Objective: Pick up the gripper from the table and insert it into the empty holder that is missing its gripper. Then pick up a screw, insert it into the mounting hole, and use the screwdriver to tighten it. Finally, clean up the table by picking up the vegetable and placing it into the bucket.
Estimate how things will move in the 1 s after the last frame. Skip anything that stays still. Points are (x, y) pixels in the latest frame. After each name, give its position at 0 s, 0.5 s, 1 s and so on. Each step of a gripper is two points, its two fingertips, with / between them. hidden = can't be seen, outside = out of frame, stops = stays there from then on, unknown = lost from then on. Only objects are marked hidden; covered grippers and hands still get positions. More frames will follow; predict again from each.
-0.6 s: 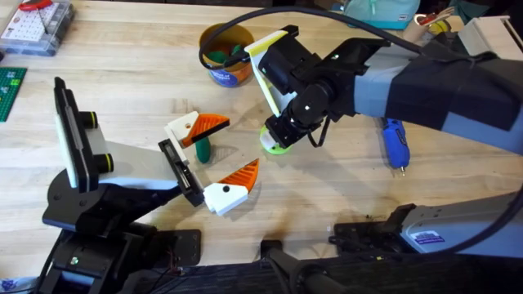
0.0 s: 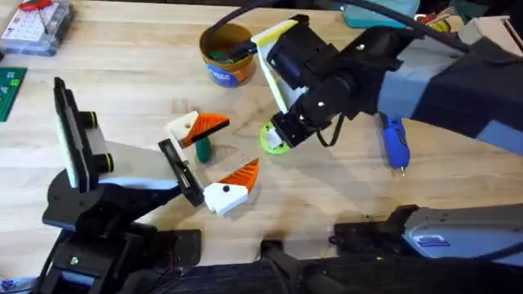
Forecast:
right gripper: (275, 137)/(284, 91) (269, 149)/(272, 105) (270, 141)/(272, 114)

